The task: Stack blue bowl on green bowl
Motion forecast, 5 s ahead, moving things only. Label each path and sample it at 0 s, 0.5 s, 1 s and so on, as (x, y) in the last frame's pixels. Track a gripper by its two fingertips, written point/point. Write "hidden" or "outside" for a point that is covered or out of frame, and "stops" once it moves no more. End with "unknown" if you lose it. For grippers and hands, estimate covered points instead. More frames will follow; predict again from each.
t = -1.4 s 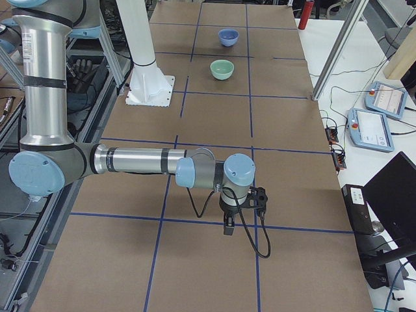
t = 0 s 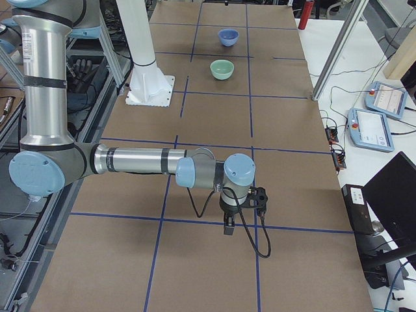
blue bowl: (228, 37) (228, 37) (228, 38) (228, 38) (228, 40) (229, 41) (228, 45) (225, 55) (223, 65) stops
left gripper: outside outside (227, 31)/(227, 29) (227, 32)/(226, 30) (226, 33)/(225, 31) (225, 34)/(225, 32) (224, 38)/(223, 36) (221, 48)/(220, 46) (219, 58)/(218, 56) (222, 53)/(221, 51) (227, 44)/(226, 42)

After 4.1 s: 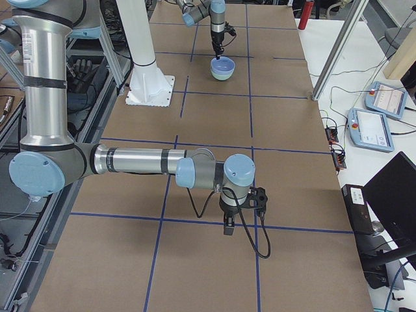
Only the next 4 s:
left gripper: (218, 60)/(217, 58) (223, 51)/(222, 49) (228, 43)/(227, 41) (234, 28)/(233, 26) (239, 14)/(239, 12) outside outside outside outside

